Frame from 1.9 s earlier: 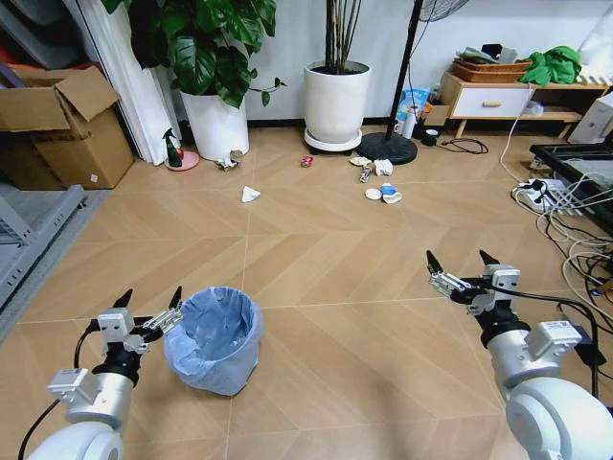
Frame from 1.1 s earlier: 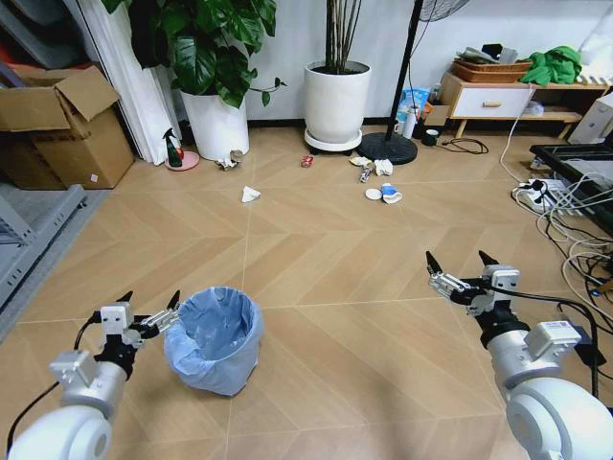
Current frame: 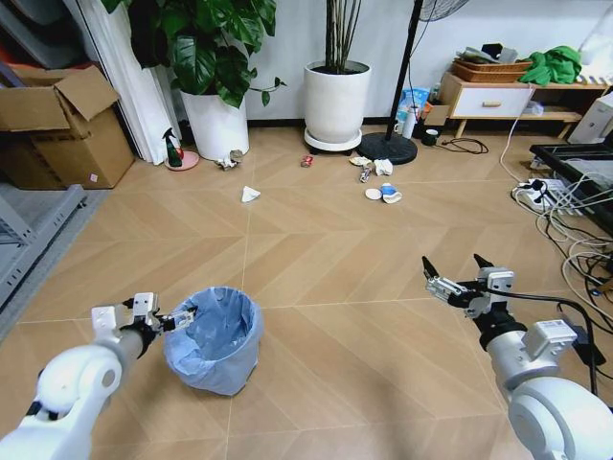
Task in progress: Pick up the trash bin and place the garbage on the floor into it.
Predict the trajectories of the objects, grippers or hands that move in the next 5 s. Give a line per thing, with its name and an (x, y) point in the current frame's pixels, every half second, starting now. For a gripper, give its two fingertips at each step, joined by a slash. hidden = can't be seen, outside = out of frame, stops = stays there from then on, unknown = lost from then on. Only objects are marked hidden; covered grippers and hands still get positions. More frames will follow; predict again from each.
trash bin with blue liner: (214, 340) (214, 340) (214, 340) (209, 333) (205, 325) (203, 319) (208, 318) (212, 318) stops
white and light blue face mask: (250, 195) (250, 195) (250, 195) (250, 195) (250, 195) (250, 195) (251, 199) (254, 202) (264, 207) (278, 215) (288, 230)
crumpled white and brown paper: (229, 160) (229, 160) (229, 160) (229, 160) (229, 160) (229, 161) (230, 163) (233, 166) (241, 170) (252, 176) (260, 186)
robot's left gripper: (161, 312)/(195, 310) (160, 317)/(193, 314) (172, 324)/(195, 321) (185, 324)/(189, 323) (187, 313)/(187, 313) (165, 311)/(166, 311) (171, 308)/(171, 308) (174, 307)/(174, 307) stops
robot's right gripper: (472, 256)/(427, 259) (470, 258)/(426, 261) (470, 260)/(426, 263) (472, 259)/(428, 262) (480, 254)/(436, 255) (484, 244)/(439, 246) (481, 244)/(437, 246) (477, 250)/(433, 251) stops

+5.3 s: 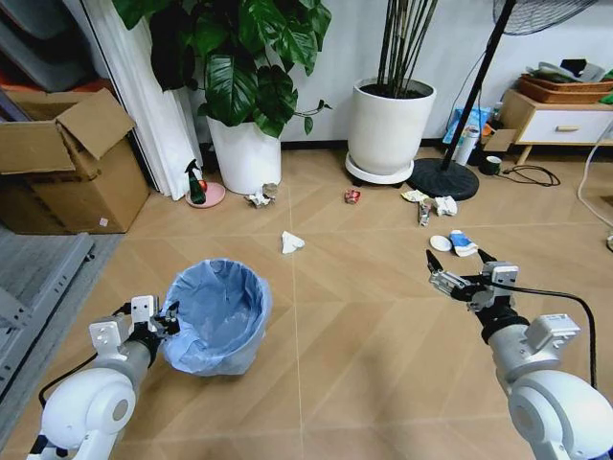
trash bin with blue liner: (216, 318) (216, 318) (216, 318) (217, 318) (213, 316) (205, 314) (197, 313) stops
white and light blue face mask: (291, 242) (296, 265) (303, 293) (308, 320) (308, 330) (308, 330) (308, 329) stops
crumpled white and brown paper: (262, 195) (263, 211) (267, 231) (269, 250) (268, 256) stops
robot's left gripper: (178, 305)/(178, 305) (178, 306)/(178, 306) (178, 306)/(178, 306) (178, 307)/(178, 307) (176, 304)/(176, 304) (163, 305)/(163, 305) (155, 304)/(155, 304) (156, 303)/(156, 303) stops
robot's right gripper: (476, 251)/(432, 253) (476, 251)/(432, 253) (475, 252)/(431, 254) (473, 254)/(429, 256) (454, 260)/(416, 264) (390, 274)/(363, 286) (331, 309)/(310, 324) (320, 313)/(300, 329) (323, 320)/(304, 336) (317, 324)/(307, 333) (313, 329)/(313, 330)

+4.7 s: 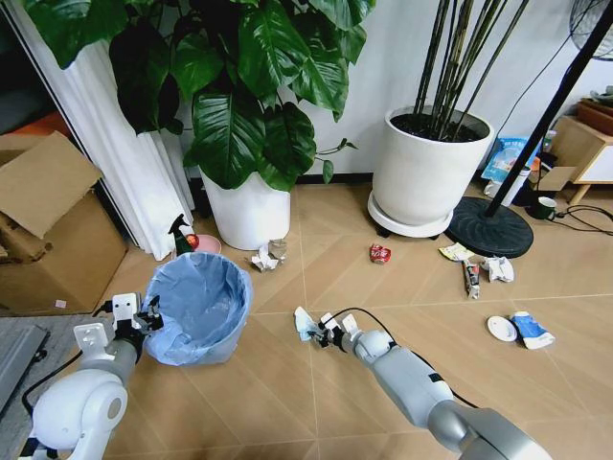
trash bin with blue liner: (199, 310) (199, 310) (199, 309) (205, 313) (220, 304) (223, 295) (217, 298) (212, 302) (213, 305) stops
white and light blue face mask: (306, 325) (307, 324) (307, 307) (311, 247) (236, 230) (206, 258) (218, 283) (231, 309) (232, 311) stops
robot's left gripper: (158, 299)/(158, 299) (158, 299)/(158, 299) (158, 299)/(158, 299) (165, 303)/(166, 303) (188, 289)/(188, 289) (189, 277)/(190, 277) (186, 276)/(186, 276) (179, 286)/(179, 286) (181, 293)/(181, 293) stops
robot's right gripper: (315, 327)/(309, 332) (314, 330)/(314, 330) (314, 310)/(314, 310) (319, 260)/(319, 260) (250, 236)/(250, 236) (220, 254)/(219, 256) (228, 246)/(212, 263) (316, 223)/(288, 238) (353, 252)/(325, 266) (347, 258)/(319, 273) (344, 258)/(317, 274)

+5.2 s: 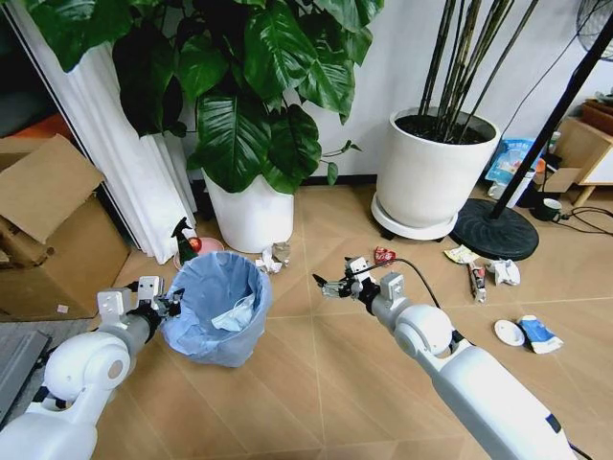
crumpled white and brown paper: (273, 258) (279, 265) (286, 274) (298, 286) (308, 298) (312, 303) (311, 303) stops
robot's right gripper: (343, 259)/(315, 275) (342, 260)/(315, 275) (340, 261)/(313, 277) (339, 262)/(313, 277) (342, 264)/(316, 279) (351, 291)/(326, 304) (323, 293)/(301, 304) (326, 302)/(304, 313) (320, 305)/(300, 314) (314, 307)/(305, 312) (312, 310)/(312, 310)

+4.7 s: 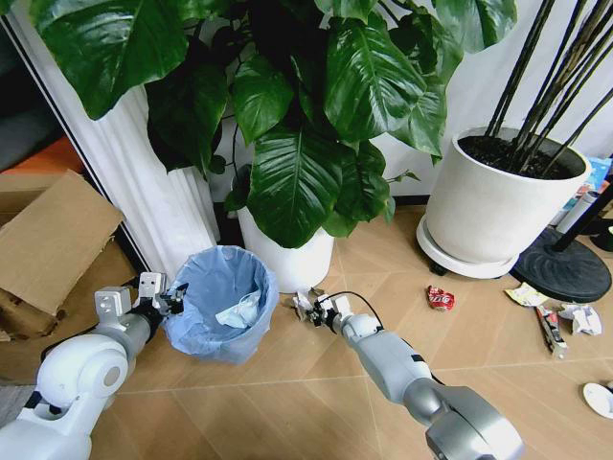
trash bin with blue liner: (220, 305) (221, 305) (223, 306) (226, 309) (232, 323) (243, 320) (240, 314) (238, 310) (238, 311) stops
white and light blue face mask: (239, 311) (240, 311) (242, 314) (244, 316) (250, 330) (262, 328) (259, 322) stops
crumpled white and brown paper: (307, 304) (307, 301) (310, 292) (314, 281) (336, 267) (301, 257) (261, 266) (239, 289) (244, 314) stops
robot's left gripper: (186, 287)/(186, 287) (187, 287)/(187, 287) (188, 288)/(188, 288) (191, 292)/(191, 292) (199, 302)/(199, 302) (212, 298)/(212, 298) (211, 289)/(211, 289) (208, 288)/(209, 288) (208, 289)/(208, 289) stops
robot's right gripper: (313, 309)/(308, 312) (315, 308)/(315, 308) (321, 298)/(321, 298) (326, 291)/(326, 291) (351, 277)/(351, 277) (314, 265)/(314, 265) (262, 286)/(262, 286) (257, 283)/(250, 288) (281, 260)/(258, 276) (357, 262)/(327, 277) (410, 267)/(379, 278)

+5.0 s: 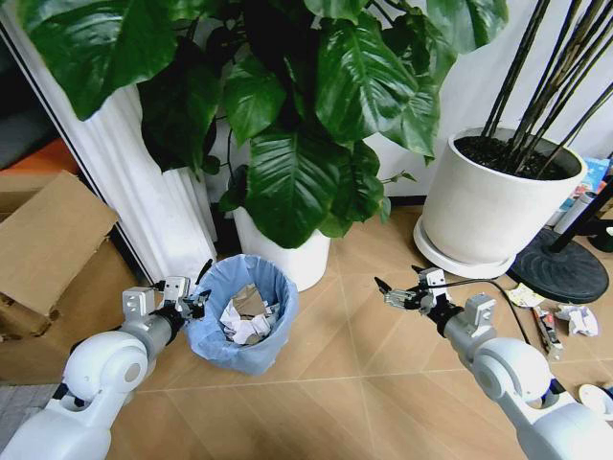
robot's right gripper: (410, 267)/(379, 278) (418, 270)/(386, 280) (420, 272)/(389, 283) (421, 274)/(389, 284) (419, 276)/(387, 287) (417, 279)/(386, 290) (416, 281)/(385, 292) (412, 287)/(382, 300) (376, 302)/(352, 316) (327, 316)/(304, 329) (324, 318)/(301, 327)

